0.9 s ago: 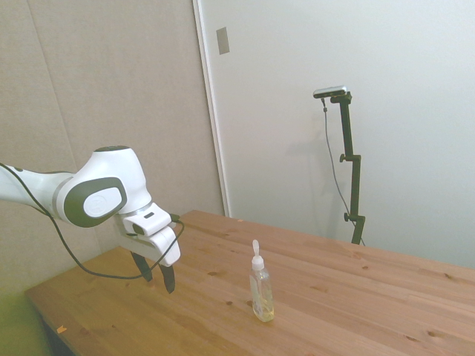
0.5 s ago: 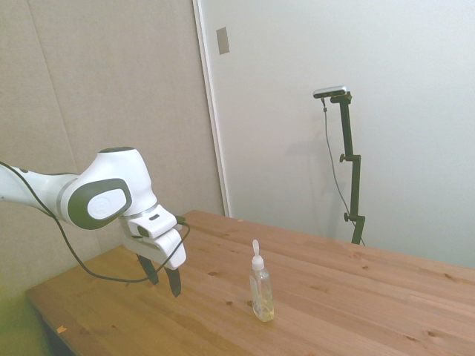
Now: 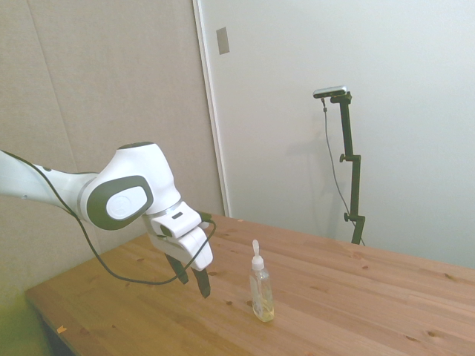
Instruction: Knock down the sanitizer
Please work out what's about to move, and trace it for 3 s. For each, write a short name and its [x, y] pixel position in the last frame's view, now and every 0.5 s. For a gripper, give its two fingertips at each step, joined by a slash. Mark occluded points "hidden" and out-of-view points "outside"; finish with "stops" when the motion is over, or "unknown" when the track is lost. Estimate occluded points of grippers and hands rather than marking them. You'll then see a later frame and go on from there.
clear sanitizer pump bottle: [261, 288] [261, 288] [261, 288] [264, 287] [287, 289] [301, 291] [301, 291]
robot gripper: [185, 284]/[206, 297] [202, 283]/[218, 294] [223, 289]/[229, 293] [244, 288]/[247, 289] [271, 278]/[274, 279] [287, 273]/[289, 275] [292, 274]/[294, 276]

